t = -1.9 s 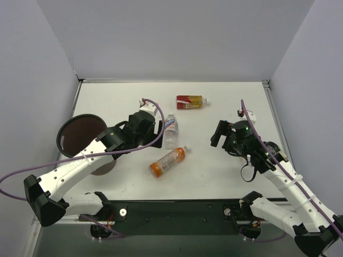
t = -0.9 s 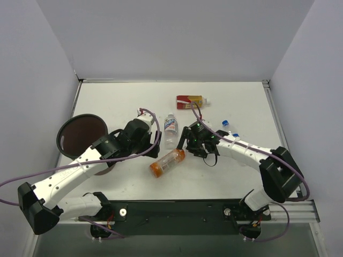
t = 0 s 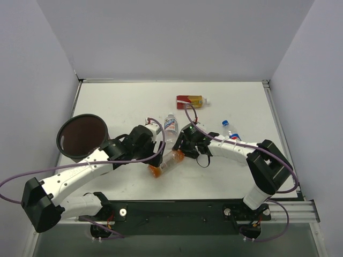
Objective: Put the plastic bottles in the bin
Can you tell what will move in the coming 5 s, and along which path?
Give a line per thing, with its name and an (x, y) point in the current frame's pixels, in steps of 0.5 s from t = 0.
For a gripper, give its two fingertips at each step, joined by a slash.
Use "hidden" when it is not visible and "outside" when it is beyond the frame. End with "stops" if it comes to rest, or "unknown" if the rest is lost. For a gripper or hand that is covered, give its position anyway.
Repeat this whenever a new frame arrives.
orange drink bottle: (169, 162) (168, 164) (166, 163) (161, 136) (120, 109) (77, 105) hidden hidden hidden hidden hidden
robot's left gripper: (145, 154)/(161, 161) (151, 158)/(166, 166) (157, 161)/(167, 167) (160, 155)/(162, 156) (116, 106)/(121, 105) (75, 119)/(82, 116) (70, 133)/(90, 123) (72, 125)/(94, 117) (104, 117)/(125, 117) (114, 122)/(133, 124) (134, 134)/(151, 135)
robot's right gripper: (174, 149)/(184, 154) (173, 150)/(184, 155) (172, 149)/(183, 153) (172, 134)/(189, 138) (192, 120)/(210, 125) (191, 129)/(209, 133) (188, 133)/(206, 137) (191, 132)/(209, 136) (170, 117)/(187, 119) (165, 125)/(178, 125) (169, 126)/(176, 127)

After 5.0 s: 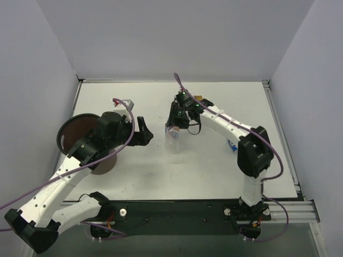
clear water bottle with white cap: (173, 134) (162, 133) (160, 133) (159, 131) (151, 125) (93, 108) (71, 124) hidden hidden (87, 134) (87, 134)
Pepsi bottle with blue cap: (236, 143) (236, 143) (236, 143) (236, 143) (236, 143) (236, 143) (236, 143) (236, 143) (236, 143) (229, 141) (211, 136)
robot's left gripper: (136, 134)/(153, 135) (149, 135)/(164, 135) (151, 135)/(162, 135) (152, 133)/(160, 133) (144, 129)/(153, 129) (90, 117)/(102, 113) (70, 133)/(82, 127) (68, 137)/(89, 129) (88, 123)/(109, 120) (118, 123)/(136, 125) (124, 126)/(142, 127)
robot's right gripper: (168, 126)/(175, 127) (157, 124)/(163, 127) (155, 125)/(161, 128) (155, 123)/(163, 127) (156, 114)/(170, 120) (178, 107)/(192, 113) (180, 119)/(195, 124) (182, 122)/(198, 126) (213, 114)/(230, 121) (222, 130)/(240, 132) (223, 133)/(230, 134)

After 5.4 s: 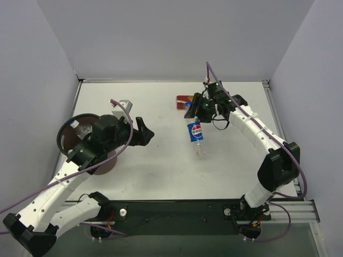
Pepsi bottle with blue cap: (195, 131) (165, 130) (149, 130) (142, 129) (99, 112) (77, 118) hidden hidden hidden hidden hidden
robot's left gripper: (138, 131)/(154, 133) (146, 133)/(160, 135) (144, 131)/(158, 133) (143, 129)/(149, 130) (98, 113)/(108, 111) (75, 122)/(86, 117) (72, 126)/(93, 117) (83, 116)/(106, 111) (105, 115)/(127, 115) (109, 114)/(130, 114) (111, 114)/(132, 115)
robot's right gripper: (187, 117)/(195, 120) (152, 114)/(158, 120) (140, 116)/(146, 122) (137, 110)/(149, 119) (174, 93)/(185, 102) (176, 109)/(189, 117) (177, 111)/(191, 118) (185, 99)/(200, 107) (197, 93)/(206, 106) (197, 92)/(203, 106) (196, 96)/(200, 105)

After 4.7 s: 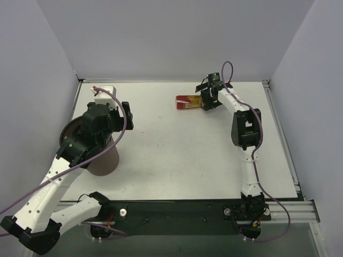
red and gold labelled bottle: (191, 102) (188, 103) (174, 114) (151, 126) (148, 130) (146, 132) (145, 132) (123, 123) (92, 116) (80, 125) (83, 135)
robot's left gripper: (110, 114)/(131, 114) (111, 114)/(132, 115) (128, 117)/(146, 120) (134, 120)/(152, 125) (134, 124)/(152, 129) (137, 125)/(154, 130) (143, 127)/(148, 129) (125, 121)/(135, 122) (74, 114)/(86, 110) (69, 122)/(81, 117) (62, 125)/(84, 115)
robot's right gripper: (196, 93)/(202, 107) (194, 97)/(198, 106) (181, 102)/(188, 110) (152, 112)/(162, 117) (147, 116)/(157, 120) (145, 118)/(156, 121) (144, 117)/(155, 120) (161, 101)/(174, 106) (180, 104)/(193, 111) (181, 112)/(195, 119) (181, 112)/(194, 118)

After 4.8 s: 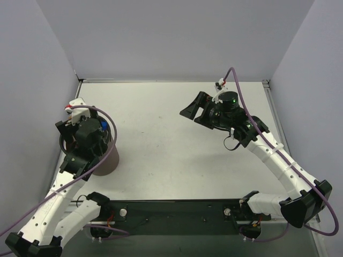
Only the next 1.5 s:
robot's left gripper: (64, 126)/(85, 116) (65, 114)/(89, 106) (105, 111)/(127, 111) (140, 130)/(158, 134)
robot's right gripper: (181, 112)/(194, 119) (181, 112)/(194, 118) (181, 113)/(194, 120) (184, 119)/(198, 125)

